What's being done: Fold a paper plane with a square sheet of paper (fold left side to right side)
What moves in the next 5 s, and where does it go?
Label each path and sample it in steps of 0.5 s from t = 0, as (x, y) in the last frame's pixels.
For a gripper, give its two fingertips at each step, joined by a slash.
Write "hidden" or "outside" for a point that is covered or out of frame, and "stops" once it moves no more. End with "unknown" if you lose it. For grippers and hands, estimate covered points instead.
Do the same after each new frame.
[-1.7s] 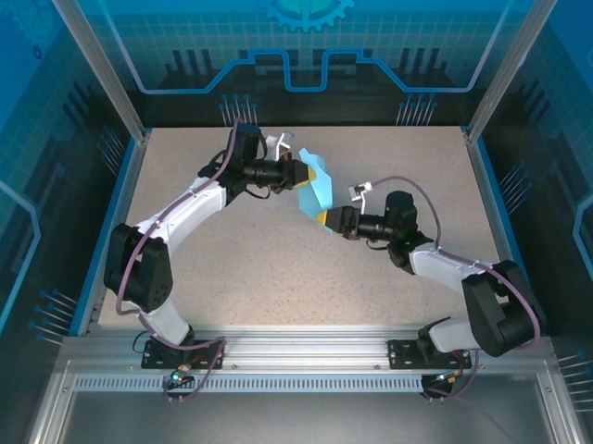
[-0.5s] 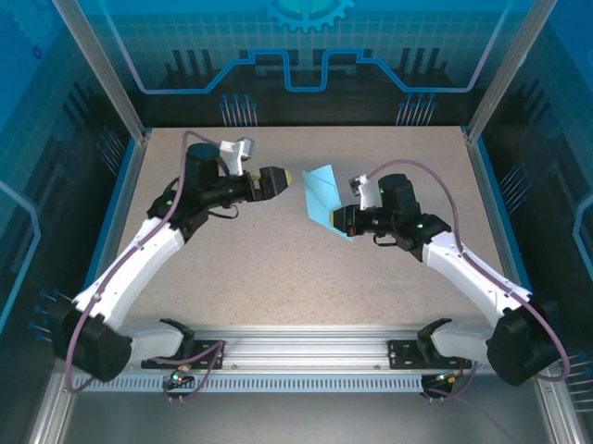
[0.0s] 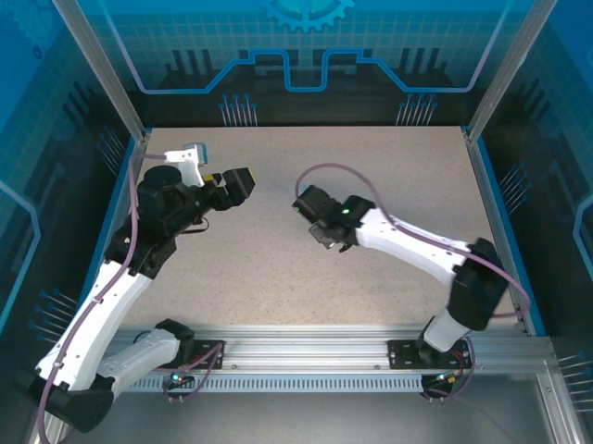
light blue folded paper: hidden hidden (320, 245) (321, 246) (321, 246) (322, 247) (321, 248) (316, 250) (317, 253) (318, 254) (320, 258)
robot's left gripper: (221, 176)/(250, 171) (216, 178)/(246, 173) (219, 180)/(250, 174) (239, 191)/(262, 179) (276, 228)/(295, 218) (299, 233)/(312, 226) (310, 227)/(310, 227) (306, 231)/(306, 231) (308, 231)/(308, 231) (307, 232)/(307, 232) (302, 235)/(311, 234)
robot's right gripper: (332, 225)/(334, 223) (331, 239)/(332, 237) (320, 267)/(325, 251) (316, 270)/(333, 247) (333, 241)/(363, 231) (344, 239)/(370, 237) (338, 242)/(363, 239) (333, 229)/(347, 231) (324, 232)/(332, 233) (325, 234)/(329, 234) (330, 236)/(330, 236)

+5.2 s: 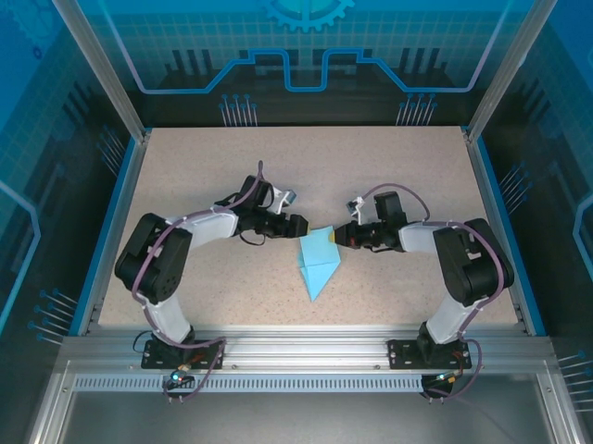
light blue folded paper: (320, 259) (307, 253) (305, 252) (304, 251) (304, 250) (304, 249) (304, 240) (307, 238) (305, 240) (304, 237) (304, 234)
robot's left gripper: (295, 233)/(309, 232) (292, 238)/(311, 248) (298, 260)/(317, 275) (295, 261)/(312, 277) (299, 266)/(306, 274) (301, 269)/(304, 271) (304, 260)/(306, 261) (308, 255)/(311, 256) (307, 259)/(309, 259) (308, 252)/(310, 252) (304, 252)/(306, 252)
robot's right gripper: (330, 239)/(331, 239) (319, 233)/(320, 234) (318, 231)/(318, 231) (316, 233)/(317, 233) (317, 234)/(317, 234) (317, 233)/(318, 234) (324, 215)/(339, 221) (344, 239)/(363, 245) (333, 238)/(351, 242) (320, 239)/(335, 244) (315, 235)/(327, 242)

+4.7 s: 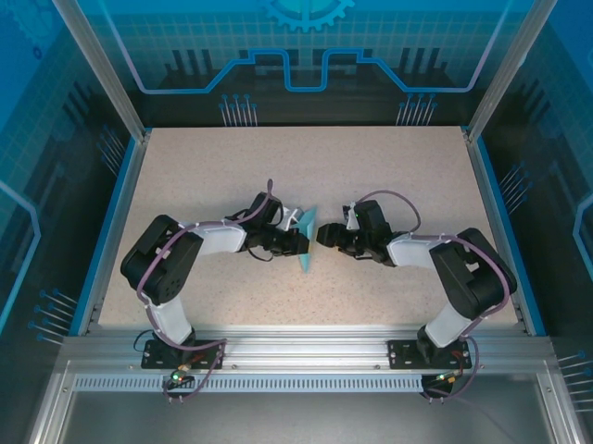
robot's left gripper: (308, 251)/(310, 250) (302, 252)/(304, 252) (299, 250)/(301, 249) (298, 249)/(301, 248) (291, 247)/(299, 242) (287, 234)/(295, 229) (294, 226)/(295, 225) (293, 225)/(293, 225) stops
robot's right gripper: (317, 237)/(331, 242) (313, 235)/(325, 242) (303, 231)/(314, 237) (301, 230)/(310, 235) (301, 230)/(310, 236) (301, 230)/(310, 236) (301, 230)/(310, 236) (300, 229)/(311, 235) (296, 218)/(307, 224) stops

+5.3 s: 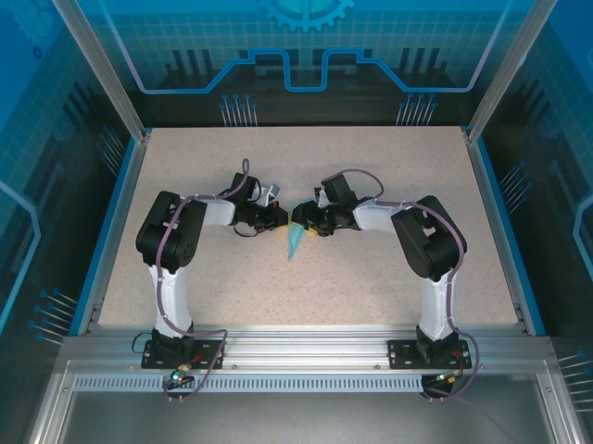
robot's right gripper: (293, 221)/(305, 228) (292, 222)/(306, 229) (291, 222)/(305, 229) (299, 223)/(314, 230) (319, 215)/(325, 218) (320, 212)/(320, 212) (319, 210)/(319, 210) (318, 210)/(318, 210) (316, 207)/(316, 207) stops

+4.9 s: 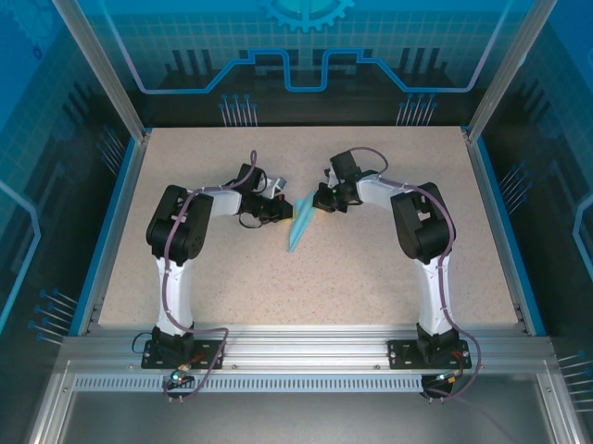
robot's left gripper: (295, 217)/(295, 217) (295, 217)/(295, 217) (295, 217)/(295, 217) (295, 217)/(295, 217) (295, 217)/(295, 217) (295, 217)/(295, 217) (294, 217)/(296, 216) (286, 214)/(291, 212) (307, 226)/(309, 225) (304, 231)/(307, 230) (303, 233)/(306, 232)
robot's right gripper: (315, 206)/(315, 207) (314, 208)/(317, 209) (315, 198)/(319, 199) (299, 198)/(303, 199) (302, 206)/(306, 208) (303, 208)/(308, 210) stops

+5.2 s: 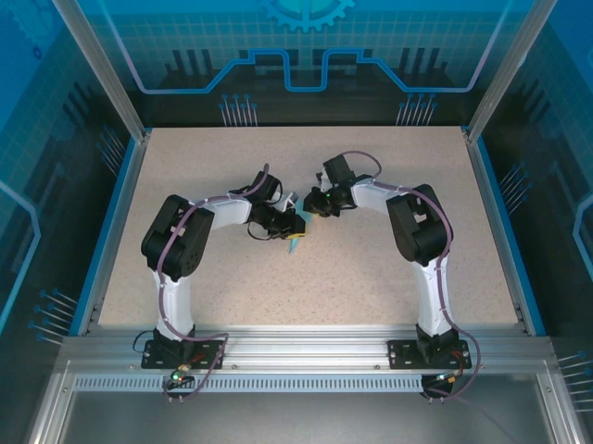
robot's right gripper: (305, 210)/(309, 212) (305, 210)/(309, 212) (305, 210)/(309, 212) (305, 211)/(309, 212) (306, 211)/(308, 212) (305, 219)/(306, 220) (299, 224)/(299, 224) (301, 225)/(301, 225) (305, 220)/(305, 220) (309, 214)/(310, 214) (320, 203)/(320, 203)

